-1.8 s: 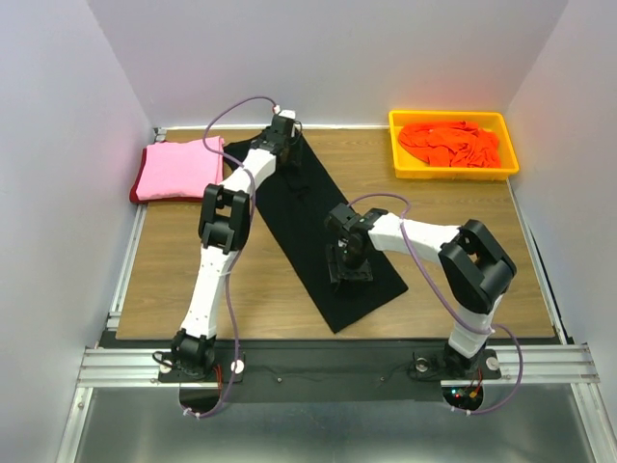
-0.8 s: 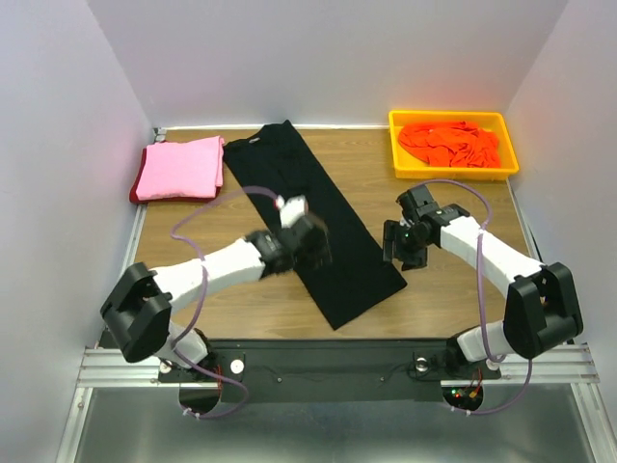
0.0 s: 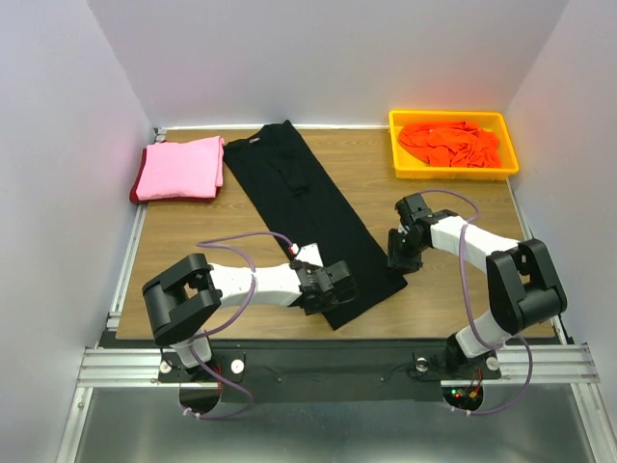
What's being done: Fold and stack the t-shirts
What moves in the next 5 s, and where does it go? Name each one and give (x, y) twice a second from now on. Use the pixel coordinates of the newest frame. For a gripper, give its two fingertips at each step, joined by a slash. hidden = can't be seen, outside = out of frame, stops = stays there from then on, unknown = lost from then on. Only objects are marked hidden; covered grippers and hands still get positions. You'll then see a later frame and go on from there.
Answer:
robot's left gripper: (318, 308)/(328, 305) (316, 310)/(321, 309) (309, 314)/(326, 311) (321, 326)/(339, 323) (326, 328)/(341, 325) (338, 327)/(338, 327) (338, 327)/(338, 327) (338, 327)/(338, 327) (335, 332)/(335, 332) (333, 339)/(333, 339) (327, 343)/(327, 343)
robot's right gripper: (385, 273)/(394, 274) (394, 272)/(402, 274) (394, 269)/(405, 272) (398, 266)/(413, 270) (397, 267)/(416, 271) (403, 280)/(416, 283) (403, 281)/(415, 283) (405, 281)/(409, 282) (408, 281)/(408, 281) (408, 284)/(408, 284) (411, 291)/(411, 291)

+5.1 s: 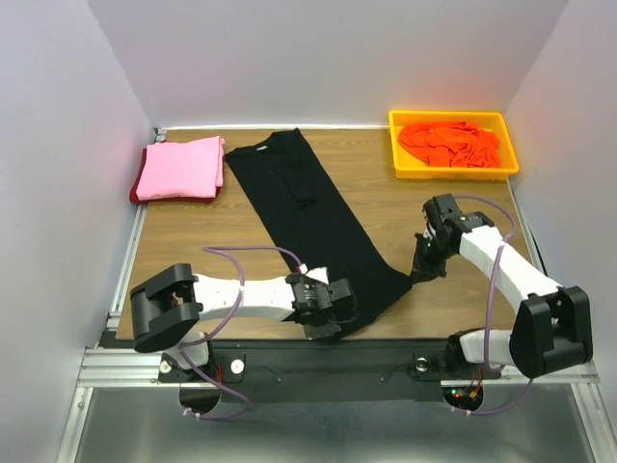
black t-shirt: (316, 234) (307, 209) (299, 202) (297, 200) stops
robot's left gripper: (327, 337)/(327, 337) (303, 268)/(303, 268) (270, 233)/(270, 233) (263, 228)/(263, 228) (264, 227)/(264, 227) (265, 228)/(265, 228) (264, 228)/(264, 228) (240, 228)/(263, 220) (244, 218)/(267, 212) (242, 226)/(268, 220) (242, 228)/(266, 222)
robot's right gripper: (411, 281)/(411, 281) (393, 228)/(393, 228) (357, 196)/(357, 196) (348, 193)/(348, 193) (350, 196)/(350, 196) (349, 194)/(349, 194) (348, 192)/(348, 192) (346, 183)/(357, 186) (319, 213)/(326, 214) (332, 202)/(345, 205) (328, 188)/(340, 192)

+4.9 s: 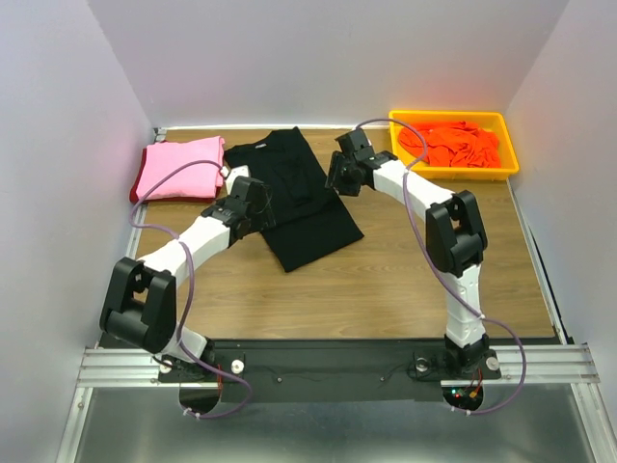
robot's left gripper: (242, 227)/(267, 220) (241, 234)/(261, 227) (251, 230)/(264, 225) (259, 228)/(263, 226) (263, 226)/(263, 226) (262, 221)/(262, 221) (262, 219)/(262, 219) (247, 223)/(271, 214) (231, 215)/(259, 205) (222, 225)/(251, 216) (223, 222)/(252, 214)
robot's right gripper: (327, 188)/(340, 192) (332, 195)/(340, 197) (337, 195)/(338, 195) (338, 195)/(338, 195) (338, 195)/(338, 195) (341, 185)/(341, 185) (342, 187)/(342, 187) (335, 190)/(347, 193) (320, 213)/(333, 212) (311, 215)/(323, 213) (300, 191)/(312, 189)

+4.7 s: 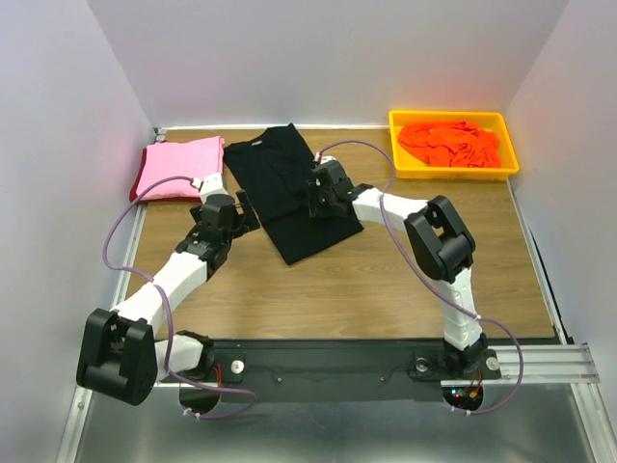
black t-shirt: (292, 193) (292, 193) (292, 193) (292, 193) (292, 193) (293, 191) (293, 191) (307, 205) (321, 219) stops
robot's left gripper: (222, 223)/(251, 214) (224, 222)/(253, 214) (254, 215)/(268, 212) (298, 201)/(305, 200) (302, 189)/(307, 189) (297, 187)/(307, 185) (302, 221)/(310, 218) (303, 258)/(310, 255) (279, 285)/(302, 276) (278, 295)/(295, 288) (281, 293)/(296, 287)
robot's right gripper: (310, 210)/(321, 208) (293, 180)/(305, 179) (316, 174)/(329, 172) (348, 193)/(361, 193) (345, 196)/(357, 196) (342, 205)/(351, 205) (342, 213)/(345, 213) (364, 244)/(367, 245) (376, 261)/(389, 265) (379, 263)/(399, 268) (379, 265)/(397, 270)

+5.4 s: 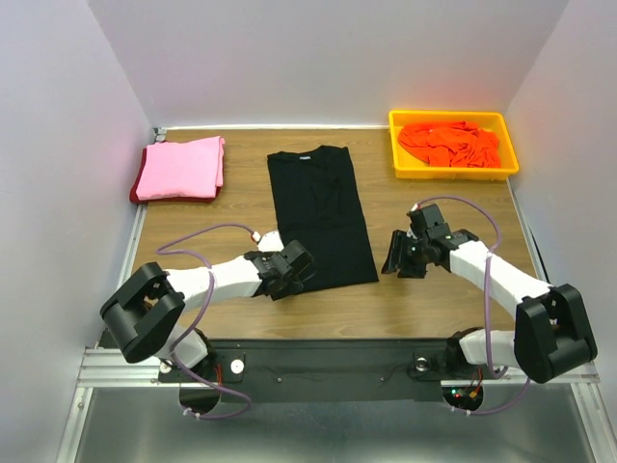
robot's left gripper: (285, 292)/(294, 288) (278, 289)/(297, 282) (301, 280)/(306, 279) (298, 289)/(299, 288) (288, 290)/(292, 288) (274, 281)/(294, 272) (276, 291)/(289, 286) (285, 292)/(293, 290) (292, 290)/(292, 290) stops
robot's right gripper: (381, 272)/(395, 276) (369, 267)/(377, 270) (350, 272)/(353, 273) (361, 280)/(361, 280) (364, 275)/(366, 277) (373, 259)/(389, 264) (379, 266)/(398, 272) (378, 267)/(396, 272) (370, 281)/(381, 283) (366, 280)/(374, 281) (370, 280)/(374, 281)

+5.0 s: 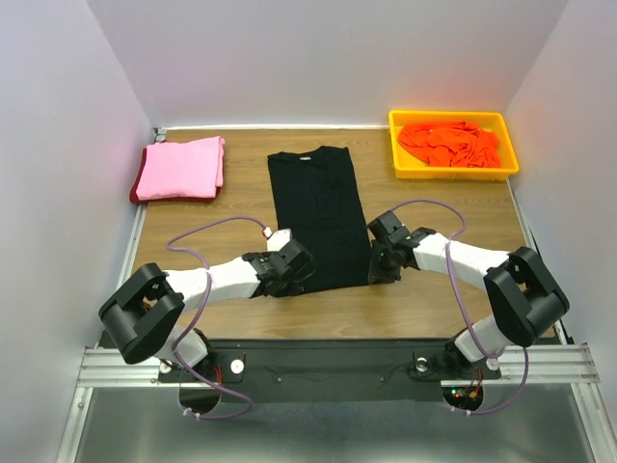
black t-shirt: (321, 220) (322, 223) (327, 235) (334, 251) (333, 241) (333, 237) (333, 236) (330, 232) (329, 231) (329, 228) (336, 267)
robot's left gripper: (292, 290)/(292, 290) (292, 289)/(292, 289) (305, 320)/(305, 320) (311, 310)/(311, 310) (310, 267)/(310, 267) (302, 245)/(302, 245) (296, 237)/(296, 237) (280, 221)/(280, 221) (278, 219)/(278, 219) (281, 225)/(281, 225) (290, 256)/(290, 256)
robot's right gripper: (370, 280)/(374, 281) (377, 278)/(377, 278) (395, 296)/(395, 296) (401, 274)/(401, 274) (391, 234)/(391, 234) (385, 216)/(385, 216) (373, 204)/(373, 204) (357, 193)/(357, 193) (355, 193)/(355, 193) (355, 210)/(355, 210) (370, 252)/(370, 252)

